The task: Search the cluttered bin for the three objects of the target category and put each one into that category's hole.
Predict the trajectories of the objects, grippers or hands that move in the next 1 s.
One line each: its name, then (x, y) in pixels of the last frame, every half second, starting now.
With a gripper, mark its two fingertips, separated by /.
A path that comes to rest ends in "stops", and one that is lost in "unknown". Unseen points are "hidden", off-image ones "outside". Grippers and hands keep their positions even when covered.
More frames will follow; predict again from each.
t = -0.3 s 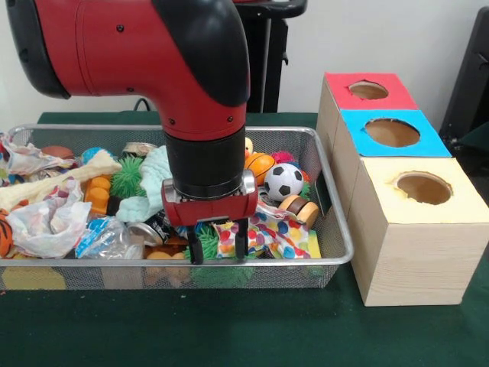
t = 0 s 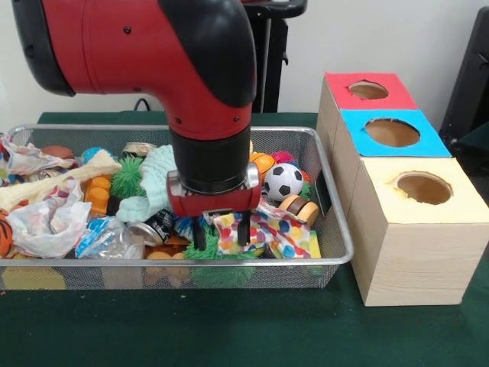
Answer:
gripper: (234, 253)/(202, 258) (246, 235)/(215, 240) (244, 228)/(213, 233)

